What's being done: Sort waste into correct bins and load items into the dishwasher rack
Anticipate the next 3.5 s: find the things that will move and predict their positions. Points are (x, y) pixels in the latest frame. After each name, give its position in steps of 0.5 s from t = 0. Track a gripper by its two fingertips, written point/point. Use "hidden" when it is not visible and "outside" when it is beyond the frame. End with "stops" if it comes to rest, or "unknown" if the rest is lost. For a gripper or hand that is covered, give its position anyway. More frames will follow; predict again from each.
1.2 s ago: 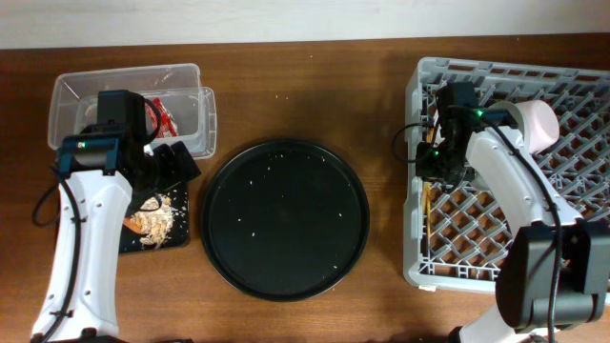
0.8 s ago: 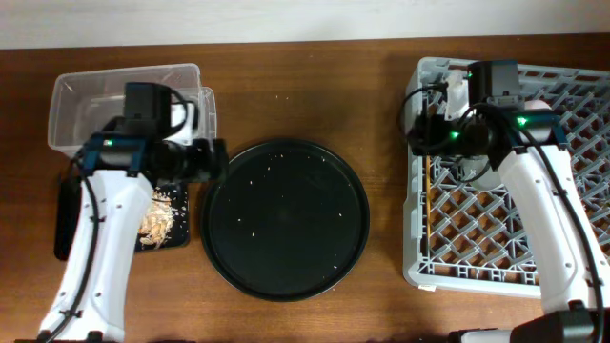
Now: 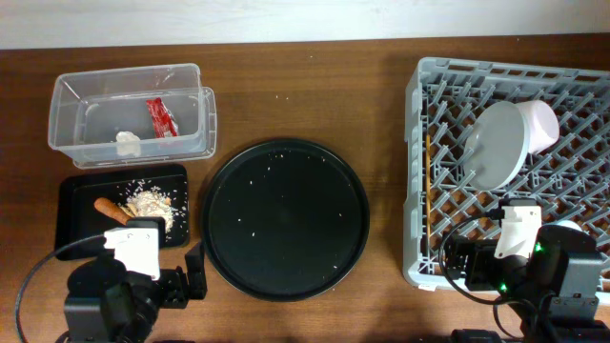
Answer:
robot's left gripper: (144, 243)/(202, 244) (144, 244)/(202, 245) (144, 244)/(202, 245) (144, 244)/(202, 245) (171, 209)/(224, 218) (175, 212)/(226, 222) stops
robot's right gripper: (444, 235)/(498, 234) (426, 222)/(478, 212) (424, 212)/(473, 206) stops

